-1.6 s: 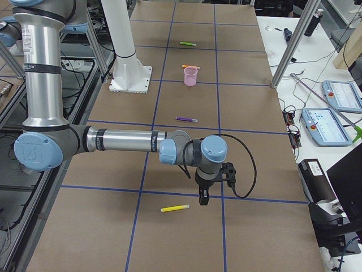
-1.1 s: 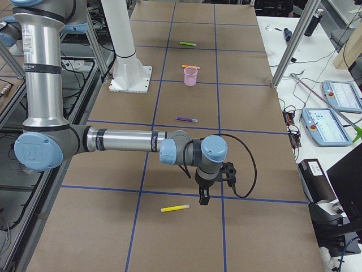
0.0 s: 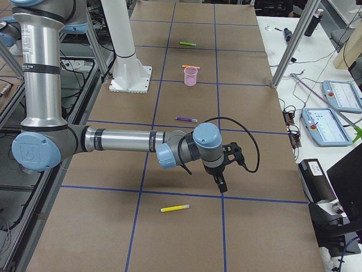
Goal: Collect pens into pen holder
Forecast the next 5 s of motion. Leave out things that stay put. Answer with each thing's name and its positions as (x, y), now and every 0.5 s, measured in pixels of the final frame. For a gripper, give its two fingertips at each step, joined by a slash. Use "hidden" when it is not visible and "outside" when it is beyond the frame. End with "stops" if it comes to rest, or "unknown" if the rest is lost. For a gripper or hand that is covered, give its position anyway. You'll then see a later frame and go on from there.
yellow pen: (175, 209) (175, 209) (175, 209) (175, 209) (175, 209) (175, 209) (175, 209) (176, 207) (177, 206) (187, 189) (204, 161)
robot's right gripper: (214, 171)/(222, 189) (196, 182)/(201, 201) (181, 194)/(185, 213) (176, 197)/(180, 214) (174, 204)/(177, 216) (175, 204)/(177, 216) (175, 204)/(177, 215) (176, 205)/(177, 213) (178, 205)/(179, 209) (184, 199)/(185, 203) (205, 172)/(206, 175)

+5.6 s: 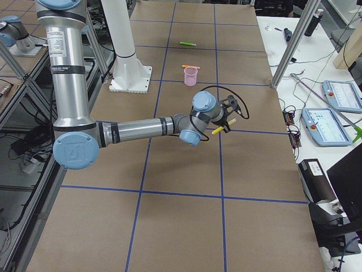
yellow pen: (224, 126) (218, 104) (213, 82) (207, 60) (201, 65) (195, 71) (191, 75) hidden hidden (191, 75) (191, 75)
robot's left gripper: outside outside/(209, 1) (214, 8)/(206, 10) (211, 15)/(204, 16) (210, 17)/(203, 17) (210, 17)/(203, 18) (209, 20)/(202, 21) (205, 32)/(201, 35) (199, 36)/(196, 40) (195, 41)/(192, 45) (193, 43)/(191, 46)
robot's right gripper: (226, 124)/(228, 126) (224, 94)/(226, 97) (214, 73)/(216, 75) (208, 59)/(209, 60) (197, 58)/(198, 60) (191, 57)/(194, 62) (191, 53)/(196, 62) (204, 61)/(208, 72) (220, 76)/(223, 88) (225, 93)/(229, 106) (225, 96)/(230, 110)

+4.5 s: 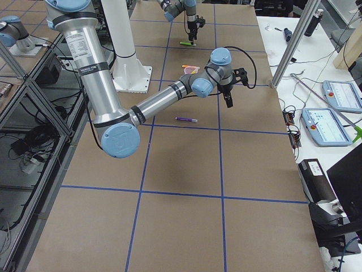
green pen: (188, 44) (188, 44) (189, 43) (190, 43) (191, 42) (192, 47) (193, 53) (193, 59) (192, 66) (191, 72) (191, 74)
robot's left gripper: (195, 41)/(192, 45) (193, 43)/(191, 46) (193, 44)/(192, 45) (192, 44)/(192, 45) (195, 43)/(194, 44) (200, 46)/(199, 46) (196, 53)/(194, 53) (199, 57)/(198, 57) (200, 60)/(199, 60) (202, 61)/(196, 62) (202, 57)/(193, 58)

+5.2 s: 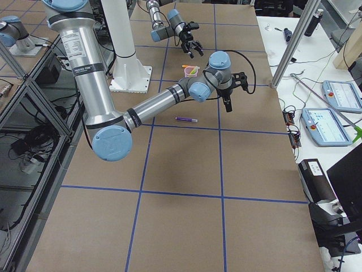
purple pen: (186, 120) (186, 120) (186, 120) (186, 120) (186, 120) (186, 120) (188, 118) (195, 110) (202, 102) (207, 91) (209, 74)
robot's left gripper: (202, 56)/(193, 58) (204, 52)/(196, 57) (206, 40)/(200, 45) (206, 38)/(200, 43) (206, 38)/(200, 42) (206, 38)/(200, 43) (206, 38)/(200, 43) (206, 38)/(200, 43) (206, 39)/(200, 43) (202, 44)/(196, 49) (202, 44)/(195, 50)
robot's right gripper: (225, 97)/(229, 111) (219, 95)/(220, 109) (204, 101)/(202, 113) (194, 109)/(193, 120) (191, 114)/(190, 123) (189, 116)/(188, 123) (189, 118)/(188, 123) (188, 120)/(188, 122) (193, 113)/(192, 115) (210, 91)/(210, 93) (210, 73)/(210, 74)

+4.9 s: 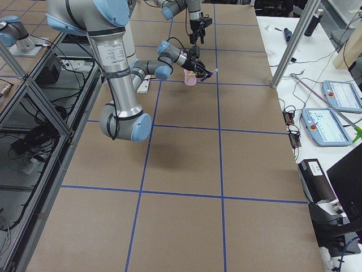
purple pen: (209, 75) (205, 70) (201, 65) (197, 66) (193, 73) (192, 75) hidden hidden hidden hidden hidden
robot's left gripper: (202, 44)/(195, 50) (202, 45)/(195, 50) (203, 45)/(195, 50) (203, 45)/(195, 50) (203, 45)/(195, 51) (202, 47)/(196, 53) (199, 52)/(196, 59) (194, 58)/(192, 65) (192, 63)/(190, 68) (191, 65)/(190, 69) (191, 66)/(190, 69)
robot's right gripper: (211, 75)/(211, 77) (207, 64)/(207, 66) (203, 62)/(203, 64) (198, 63)/(198, 65) (196, 60)/(197, 67) (205, 61)/(206, 71) (219, 73)/(219, 84) (226, 86)/(227, 98) (226, 94)/(229, 107) (226, 98)/(230, 110) (226, 98)/(229, 110)

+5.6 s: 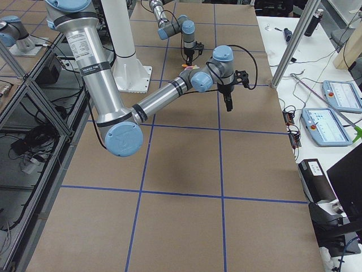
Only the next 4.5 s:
orange pen: (191, 67) (196, 61) (200, 58) (200, 61) (199, 63) (197, 63) (195, 64) (194, 68) (192, 72) (191, 74)
robot's left gripper: (190, 67)/(189, 68) (196, 60)/(195, 61) (201, 60)/(200, 60) (201, 63)/(200, 64) (198, 65)/(197, 65) (197, 65)/(195, 65) (197, 65)/(195, 65) (198, 66)/(195, 67) (201, 63)/(190, 65) (206, 59)/(196, 62)
robot's right gripper: (226, 98)/(229, 111) (226, 97)/(229, 110) (226, 98)/(230, 110) (226, 97)/(229, 110) (226, 97)/(229, 110) (226, 97)/(230, 110) (226, 97)/(230, 110) (227, 97)/(230, 110) (228, 97)/(231, 110) (231, 104)/(235, 118)

